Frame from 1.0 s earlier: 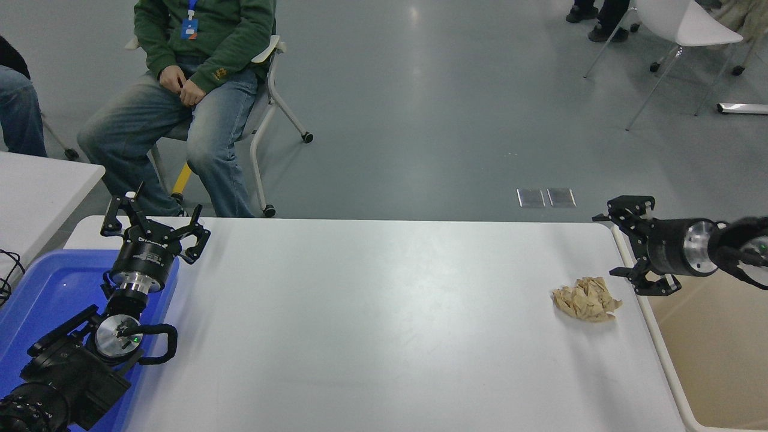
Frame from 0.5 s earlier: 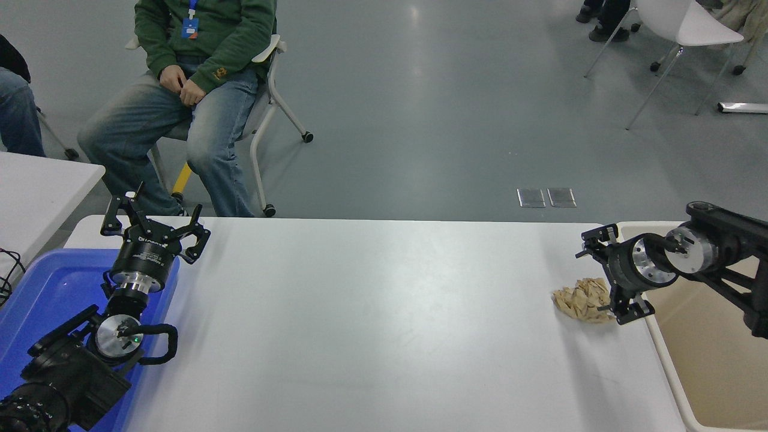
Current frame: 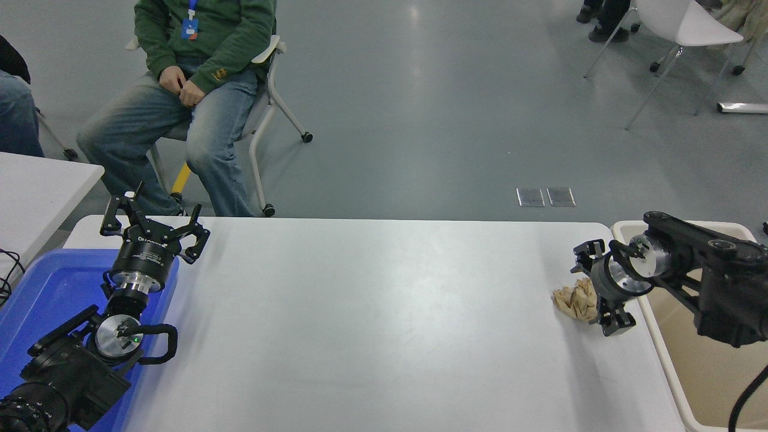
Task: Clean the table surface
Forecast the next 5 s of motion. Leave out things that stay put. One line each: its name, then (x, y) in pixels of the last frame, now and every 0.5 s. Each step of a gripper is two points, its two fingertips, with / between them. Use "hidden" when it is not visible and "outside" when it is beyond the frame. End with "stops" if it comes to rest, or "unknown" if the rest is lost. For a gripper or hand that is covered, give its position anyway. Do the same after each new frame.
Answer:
crumpled brown paper: (586, 300) (586, 300) (586, 300) (582, 300) (577, 297) (572, 290) (567, 262) (588, 216) (651, 178) (729, 179) (751, 241)
robot's right gripper: (573, 266)/(587, 312) (580, 269)/(590, 314) (584, 270)/(593, 315) (585, 275)/(594, 316) (585, 292)/(586, 294) (579, 289)/(579, 289) (575, 257)/(575, 257) (587, 214)/(587, 214) (653, 153)/(653, 153) (750, 168)/(750, 168) outside

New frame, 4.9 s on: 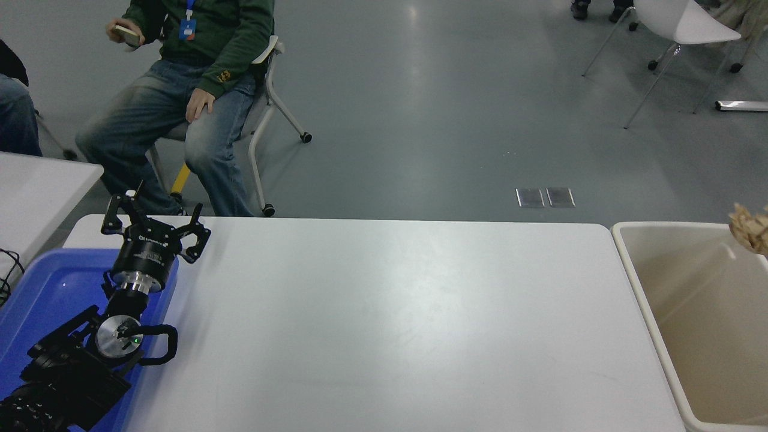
crumpled brown paper: (755, 230) (733, 285) (707, 312) (706, 308) (708, 302) (676, 323) hidden hidden hidden hidden hidden
robot's right gripper: outside (747, 283)/(747, 283) (725, 311)/(725, 311) (724, 303)/(724, 303) (720, 280)/(733, 317) (725, 275)/(740, 320) (725, 271)/(739, 316) (724, 267)/(737, 313) (727, 251)/(725, 297) (702, 212)/(674, 252) (636, 193)/(597, 227)

